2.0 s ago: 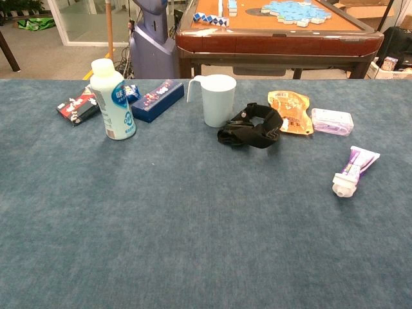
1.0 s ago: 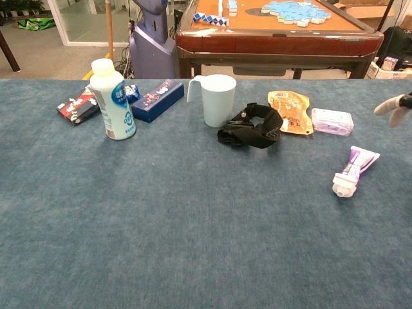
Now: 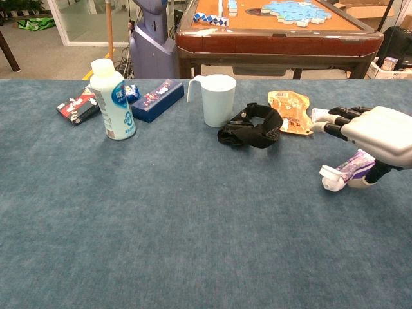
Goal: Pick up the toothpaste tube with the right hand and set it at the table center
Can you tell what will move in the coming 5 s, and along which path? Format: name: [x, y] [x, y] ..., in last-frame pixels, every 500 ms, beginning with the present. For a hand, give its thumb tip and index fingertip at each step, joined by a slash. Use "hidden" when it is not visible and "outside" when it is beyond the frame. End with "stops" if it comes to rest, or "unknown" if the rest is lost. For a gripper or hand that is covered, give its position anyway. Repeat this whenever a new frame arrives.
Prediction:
purple and white toothpaste tube: [351, 169] [348, 166] [347, 166] [348, 166] [339, 165] [309, 158] [262, 147] [227, 147] [214, 148] [210, 147] [205, 138]
right robot hand: [348, 183]/[310, 129] [333, 174]/[307, 124] [342, 171]/[332, 149] [342, 171]/[338, 156] [332, 170]/[330, 156] [304, 163]/[296, 149] [256, 151]/[247, 138] [220, 151]/[213, 138] [207, 153]/[200, 139] [203, 152]/[196, 138] [200, 143]/[195, 130]
left robot hand: outside outside outside outside outside outside [19, 131]/[73, 76] [63, 152]/[121, 104] [88, 165]/[149, 120] [93, 173]/[153, 130] [88, 175]/[145, 133]

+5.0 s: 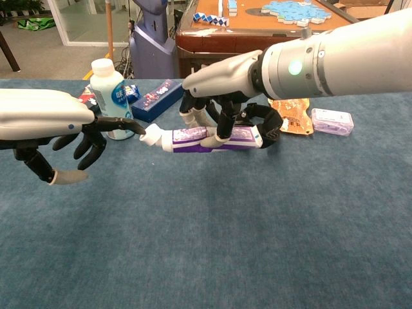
purple and white toothpaste tube: [205, 138] [201, 133] [202, 140] [145, 162] [99, 164] [74, 154] [65, 150] [63, 153] [94, 162] [163, 176] [205, 183]
right robot hand: [200, 143]/[195, 130] [196, 136]/[191, 122] [199, 143]/[194, 127] [142, 166]/[144, 149] [96, 168]/[102, 150] [70, 158]/[79, 141] [59, 152]/[70, 136] [55, 153]/[69, 137] [86, 162]/[94, 145] [157, 179]/[155, 164] [217, 168]/[199, 138]
left robot hand: [88, 175]/[145, 133] [88, 172]/[142, 128] [48, 123]/[80, 70] [32, 35]/[75, 26] [36, 6]/[91, 21] [54, 21]/[110, 35] [64, 33]/[117, 39] [71, 35]/[122, 39] [56, 33]/[106, 35] [28, 35]/[80, 33] [13, 53]/[58, 36]

